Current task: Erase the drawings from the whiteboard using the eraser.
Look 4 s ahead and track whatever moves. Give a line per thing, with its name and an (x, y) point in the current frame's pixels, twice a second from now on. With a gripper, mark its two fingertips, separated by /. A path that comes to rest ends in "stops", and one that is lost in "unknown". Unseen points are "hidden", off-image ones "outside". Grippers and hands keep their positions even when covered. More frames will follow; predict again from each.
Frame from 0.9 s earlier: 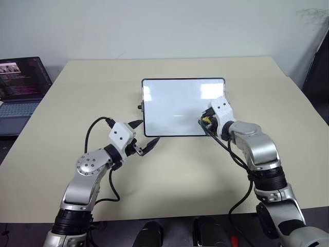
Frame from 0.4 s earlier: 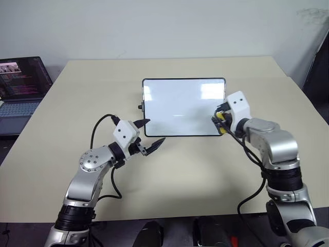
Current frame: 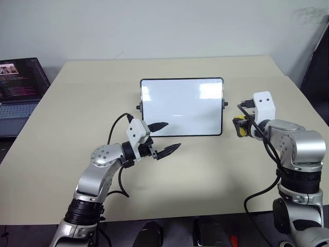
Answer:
yellow and black eraser: (242, 127) (252, 143) (251, 147) (247, 146) (244, 146) (242, 146) stops
left gripper: (169, 123)/(181, 144) (180, 135)/(187, 158) (179, 138)/(185, 163) (178, 138)/(185, 163) (178, 138)/(184, 163) (178, 138)/(184, 163) (173, 134)/(181, 157) (146, 118)/(162, 135) (111, 119)/(134, 127)
right gripper: (233, 120)/(246, 119) (244, 136)/(258, 135) (242, 140)/(256, 139) (238, 140)/(251, 139) (234, 140)/(250, 136) (230, 140)/(250, 132) (232, 136)/(254, 128) (245, 119)/(273, 115) (256, 128)/(283, 127)

